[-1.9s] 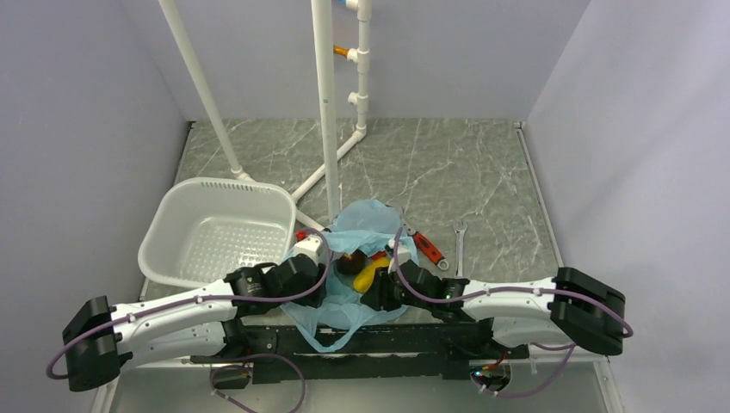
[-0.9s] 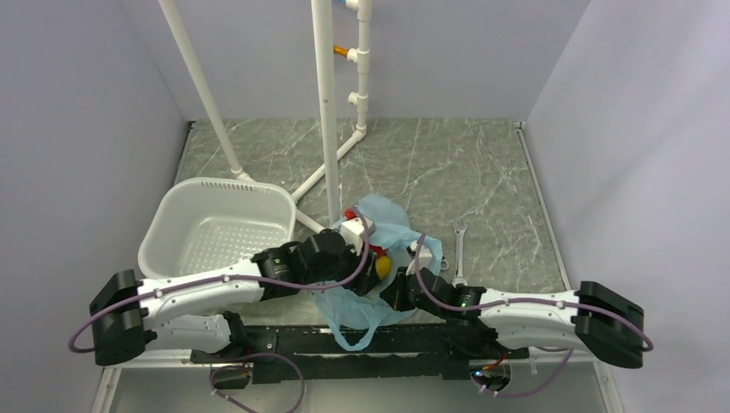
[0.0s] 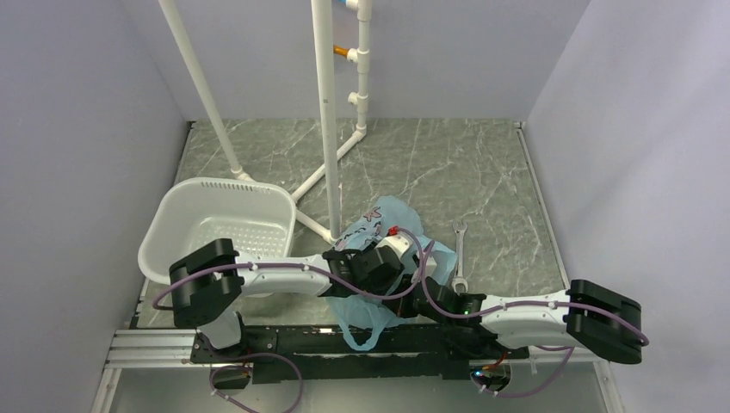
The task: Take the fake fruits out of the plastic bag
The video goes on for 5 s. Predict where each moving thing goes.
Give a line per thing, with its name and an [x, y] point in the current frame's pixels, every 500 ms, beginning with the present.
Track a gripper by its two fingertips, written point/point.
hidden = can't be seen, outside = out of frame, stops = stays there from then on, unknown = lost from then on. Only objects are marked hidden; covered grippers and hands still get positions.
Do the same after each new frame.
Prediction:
yellow oblong fruit: hidden hidden hidden [360, 263] [311, 243] [261, 225] [256, 226] hidden [277, 228] hidden [266, 230]
robot's left gripper: [369, 266]/[385, 281] [368, 271]/[378, 281] [371, 269]/[382, 280] [374, 286]/[382, 300] [349, 255]/[358, 267] [253, 236]/[269, 237] [247, 241]/[265, 241] [260, 245]/[276, 245] [253, 245]/[287, 245] [307, 239]/[326, 251] [372, 266]/[387, 285]

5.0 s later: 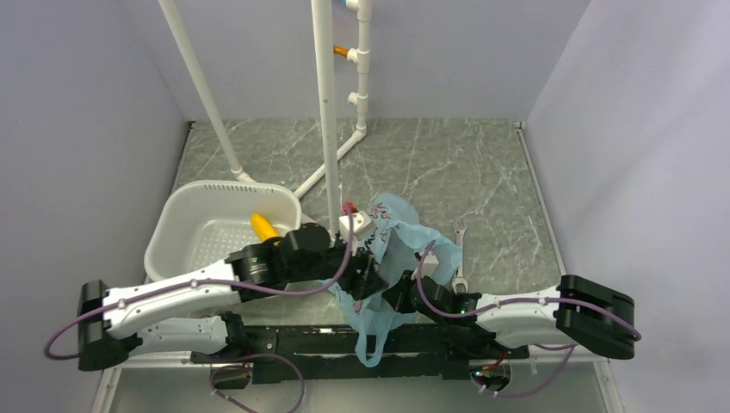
light blue plastic bag: [390, 270] [393, 271] [385, 271] [381, 270] [376, 265] [363, 264] [363, 260] [364, 260] [368, 263] stops
robot's left gripper: [373, 266]/[387, 285] [392, 263]/[403, 288] [386, 249]/[400, 267] [391, 280]/[396, 286] [345, 268]/[351, 272] [325, 261]/[346, 270] [327, 250]/[355, 262] [335, 250]/[354, 260] [346, 260]/[364, 273] [355, 262]/[370, 274] [358, 261]/[368, 273]
robot's right gripper: [383, 293]/[383, 293] [383, 293]/[383, 293] [384, 294]/[384, 294] [386, 294]/[386, 294] [384, 294]/[384, 294] [363, 298]/[363, 298] [363, 300]/[364, 300] [363, 300]/[363, 300] [371, 287]/[371, 287] stops

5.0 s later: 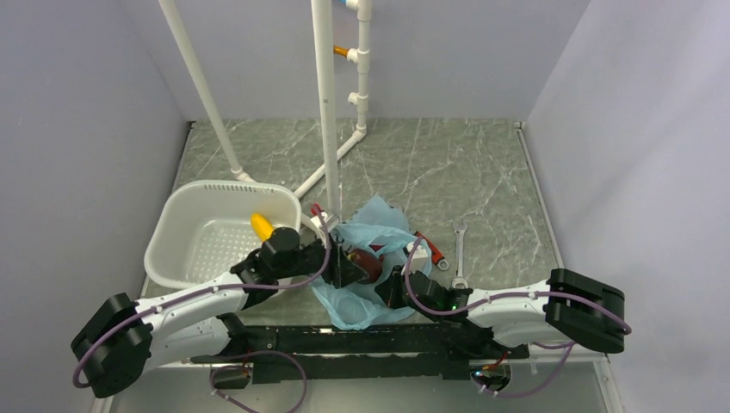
dark maroon round fruit: [365, 266] [363, 261] [364, 274] [360, 279] [360, 281] hidden hidden [370, 275] [348, 261] [290, 239] hidden
red round fruit: [375, 244] [387, 251] [391, 254] stops
robot's left gripper: [358, 262]/[368, 273] [357, 255]/[366, 267] [353, 267]/[371, 280] [348, 254]/[371, 273] [369, 266]/[381, 278] [353, 264]/[376, 284] [357, 268]/[373, 282] [361, 264]/[377, 279] [349, 249]/[365, 264] [278, 228]/[301, 234] [243, 239]/[266, 236]

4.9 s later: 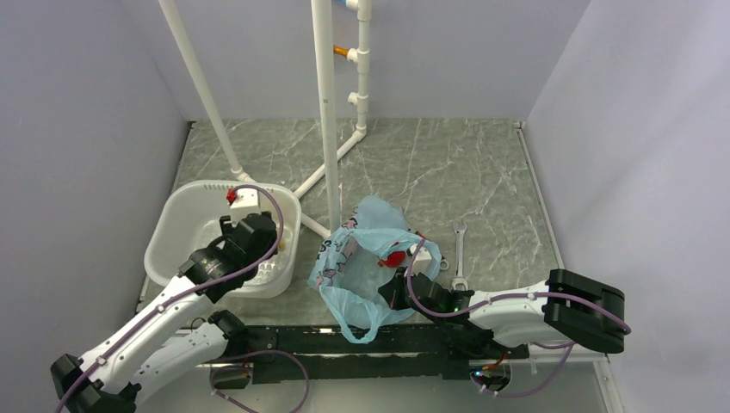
red round fruit: [392, 253] [392, 253] [392, 253] [392, 253] [392, 253] [395, 252] [396, 246] [398, 241] [393, 242] [389, 248] [382, 265]
robot's left gripper: [244, 237]/[267, 235] [245, 244]/[275, 239] [274, 233]/[303, 235] [349, 260]/[361, 275] [372, 276]/[382, 286] [367, 261]/[387, 275] [376, 243]/[399, 259] [380, 237]/[403, 252] [382, 238]/[397, 250] [376, 245]/[392, 257] [373, 265]/[384, 280]

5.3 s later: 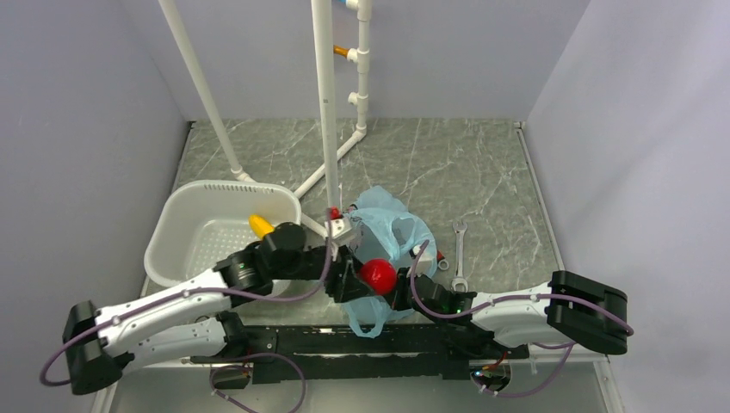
light blue plastic bag: [383, 258] [379, 260] [379, 260] [379, 260] [379, 260] [379, 260] [383, 248] [392, 211] [399, 171] [400, 161] [404, 161]
red round fruit: [378, 276] [299, 224] hidden hidden hidden hidden hidden hidden hidden hidden hidden
robot's left gripper: [367, 271]/[374, 289] [290, 230]/[311, 236] [246, 248]/[269, 246] [242, 252]/[276, 246] [242, 244]/[277, 237] [248, 226]/[285, 226] [258, 205]/[295, 217] [245, 209]/[283, 219] [243, 208]/[282, 218] [242, 208]/[281, 217] [234, 210]/[273, 217]
robot's right gripper: [379, 289]/[379, 289] [379, 289]/[379, 289] [379, 289]/[379, 289] [380, 290]/[380, 290] [379, 289]/[380, 289] [377, 287]/[379, 287] [371, 250]/[391, 249] [373, 180]/[397, 182] [409, 124]/[433, 130] [435, 159]/[464, 167] [468, 189]/[503, 197]

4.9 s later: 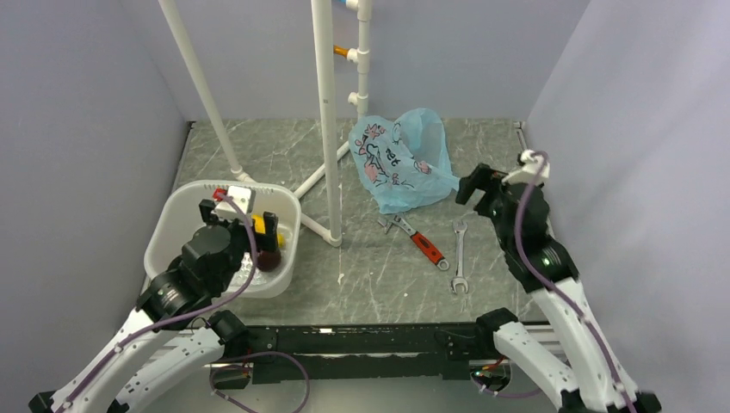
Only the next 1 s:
robot's left gripper: [237, 209]/[275, 217] [227, 212]/[262, 219] [196, 200]/[233, 208]
robot's right gripper: [463, 179]/[498, 189] [482, 205]/[516, 211] [485, 192]/[522, 201]

